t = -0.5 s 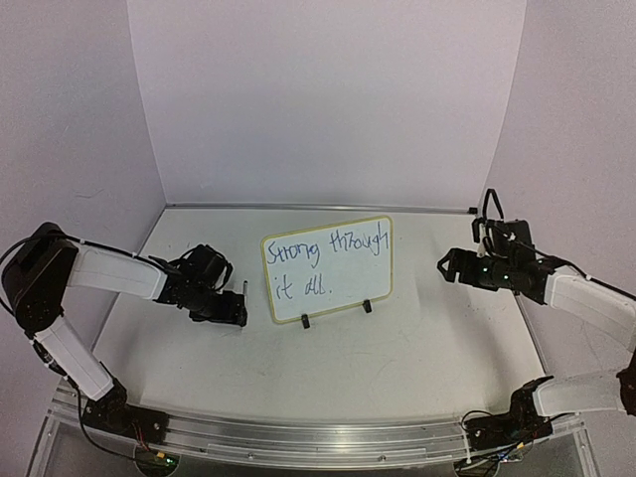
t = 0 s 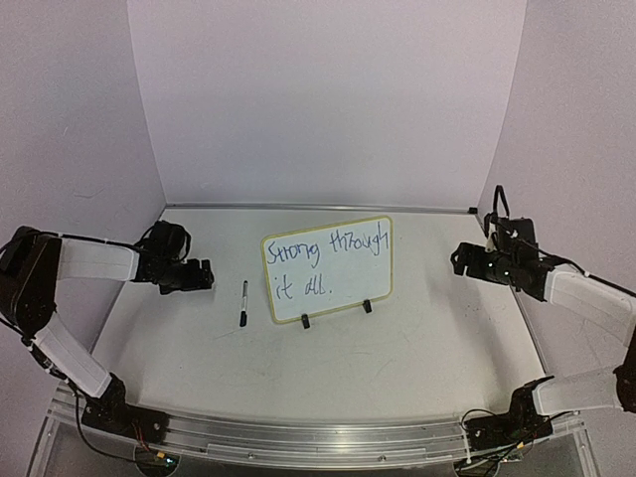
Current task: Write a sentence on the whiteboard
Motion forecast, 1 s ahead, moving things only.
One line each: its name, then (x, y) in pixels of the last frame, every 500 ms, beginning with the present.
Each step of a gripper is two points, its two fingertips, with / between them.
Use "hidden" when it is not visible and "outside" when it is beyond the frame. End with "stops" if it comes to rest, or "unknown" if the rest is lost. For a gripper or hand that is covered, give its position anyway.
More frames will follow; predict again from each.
left gripper: (211, 288)/(209, 266) (166, 270)/(160, 244) (166, 281)/(162, 255)
right gripper: (456, 274)/(451, 258) (476, 278)/(480, 257) (475, 290)/(482, 267)

